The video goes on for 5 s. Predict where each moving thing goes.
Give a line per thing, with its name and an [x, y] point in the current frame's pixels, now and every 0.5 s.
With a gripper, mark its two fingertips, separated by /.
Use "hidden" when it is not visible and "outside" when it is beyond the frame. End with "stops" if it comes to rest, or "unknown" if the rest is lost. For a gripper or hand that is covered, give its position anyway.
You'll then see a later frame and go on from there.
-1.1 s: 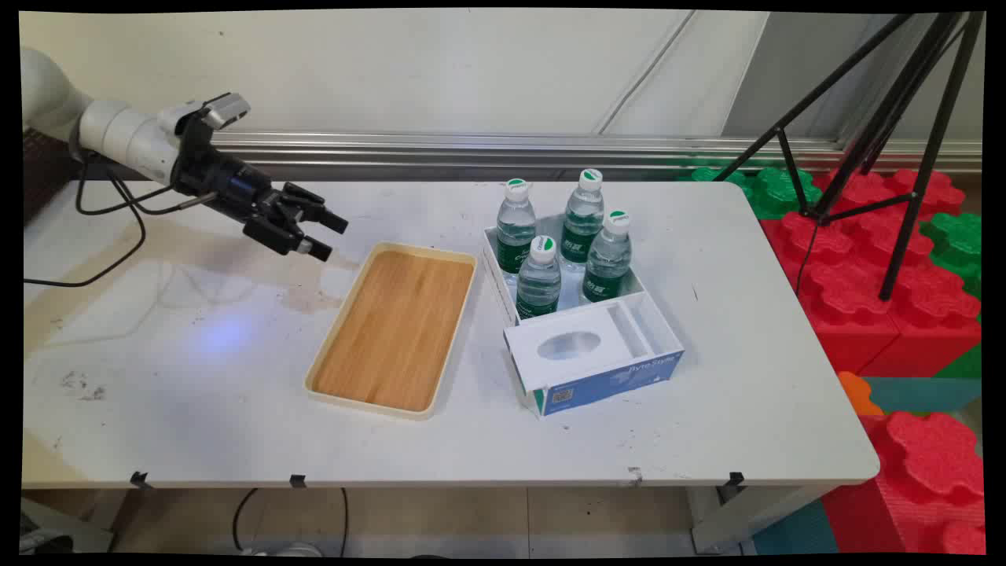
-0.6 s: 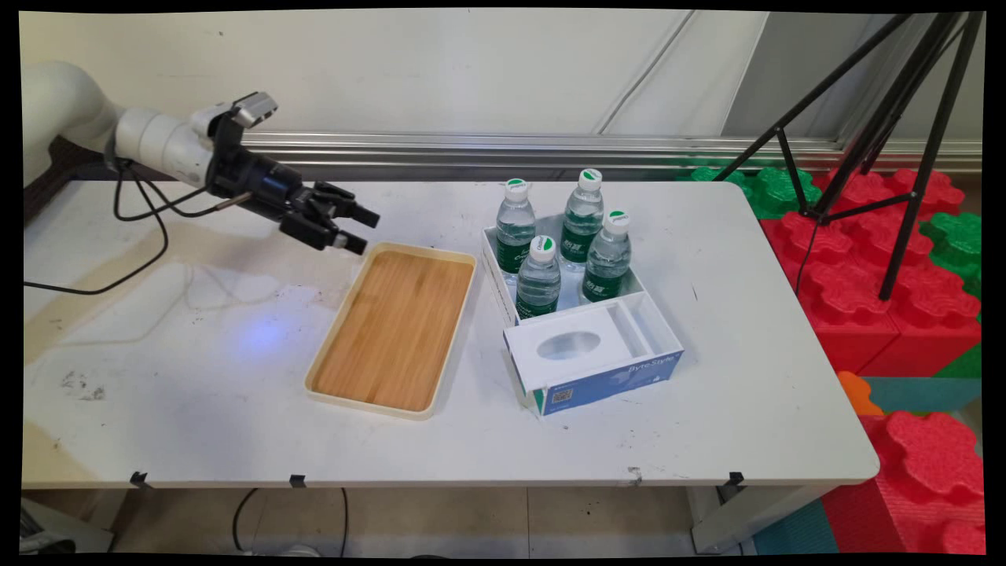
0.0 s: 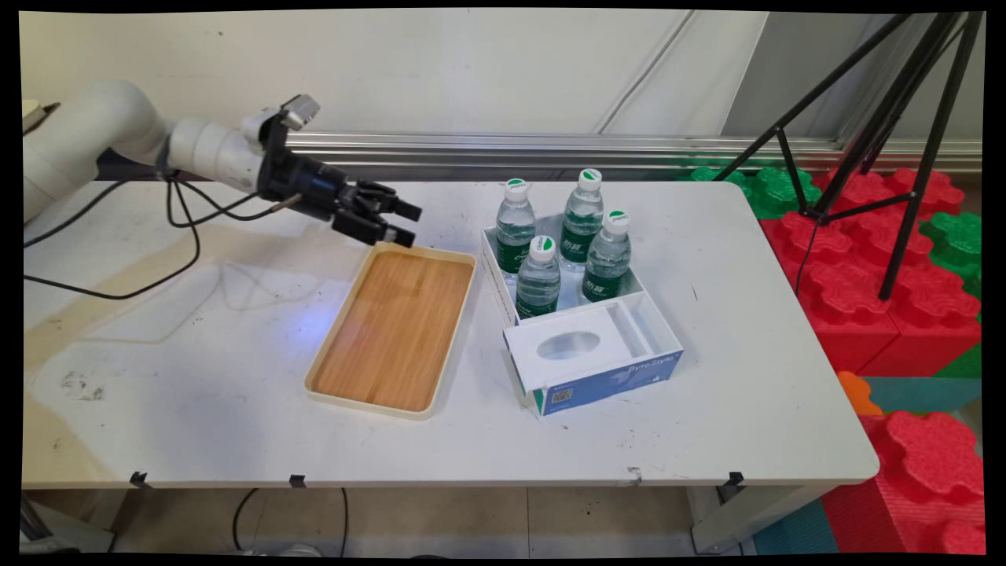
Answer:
water bottle with green label: [516, 228] [516, 228] [516, 228] [516, 228] [516, 228] [516, 228] [516, 226] [516, 223] [516, 220] [519, 209] [519, 193]
black robot gripper: [412, 241]/[420, 215] [442, 244]/[446, 217] [468, 246]/[469, 218] [489, 244]/[489, 213] [503, 244]/[502, 212] [517, 244]/[515, 212] [524, 241]/[521, 214] [530, 238]/[526, 216] [531, 236]/[528, 215] [533, 223]/[531, 203] [532, 207]/[531, 187]

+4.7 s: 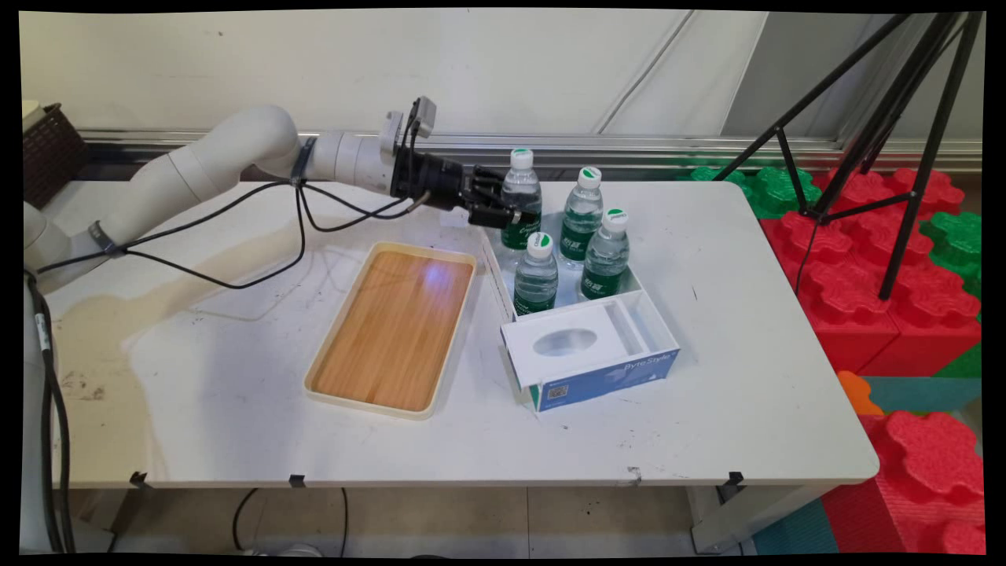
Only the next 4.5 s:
water bottle with green label: [520, 204] [518, 187] [515, 170] [487, 170] [449, 183] [429, 204] [414, 222] [427, 226] [435, 228] [444, 229]
black robot gripper: [534, 219]/[533, 198] [531, 201]/[530, 181] [528, 183]/[528, 164] [498, 182]/[500, 163] [458, 196]/[462, 175] [438, 217]/[444, 197] [421, 236]/[429, 216] [434, 241]/[441, 220] [442, 242]/[448, 221] [450, 243]/[456, 221]

